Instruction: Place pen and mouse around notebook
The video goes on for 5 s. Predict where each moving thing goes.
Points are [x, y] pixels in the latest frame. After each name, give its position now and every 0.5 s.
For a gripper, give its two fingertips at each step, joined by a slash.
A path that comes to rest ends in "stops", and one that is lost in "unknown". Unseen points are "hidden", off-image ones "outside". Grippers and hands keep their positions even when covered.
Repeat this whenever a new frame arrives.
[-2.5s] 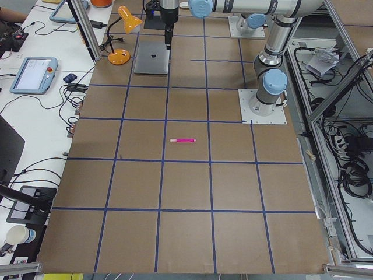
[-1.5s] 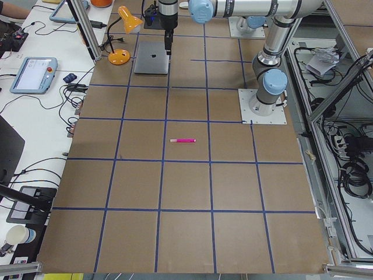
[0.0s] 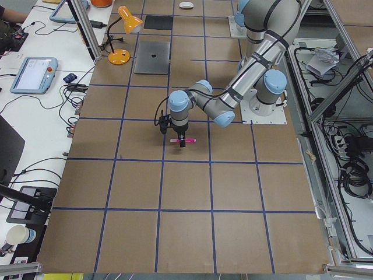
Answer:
pink pen: [183, 141] [182, 138] [181, 136] [180, 133] [180, 105] [182, 83] [184, 72] [185, 63] [187, 58] stops
white computer mouse: [186, 5] [186, 5] [186, 5] [186, 5] [184, 2] [172, 0] [165, 7] [159, 15] [155, 21] stops
right gripper: [182, 146]/[182, 139] [182, 143]/[181, 136] [181, 139]/[181, 134] [180, 135]/[180, 132] [181, 106]/[179, 103] [184, 84]/[181, 82] [186, 72]/[182, 71] [187, 63]/[184, 62] [189, 57]/[185, 57] [190, 58]/[186, 57] [189, 55]/[183, 53]
left gripper: outside outside outside [187, 8]/[187, 3] [186, 4]/[185, 0] outside outside outside [155, 22]/[155, 17] [154, 20]/[154, 15] outside

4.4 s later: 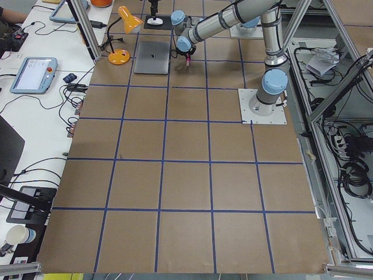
right gripper: [190, 59]/[186, 58] [189, 56]/[184, 54] [188, 53]/[181, 51] [182, 59]/[178, 57] [179, 56]/[176, 52] [175, 52]/[174, 48] [172, 48]/[172, 44] [170, 47]/[170, 42] stops

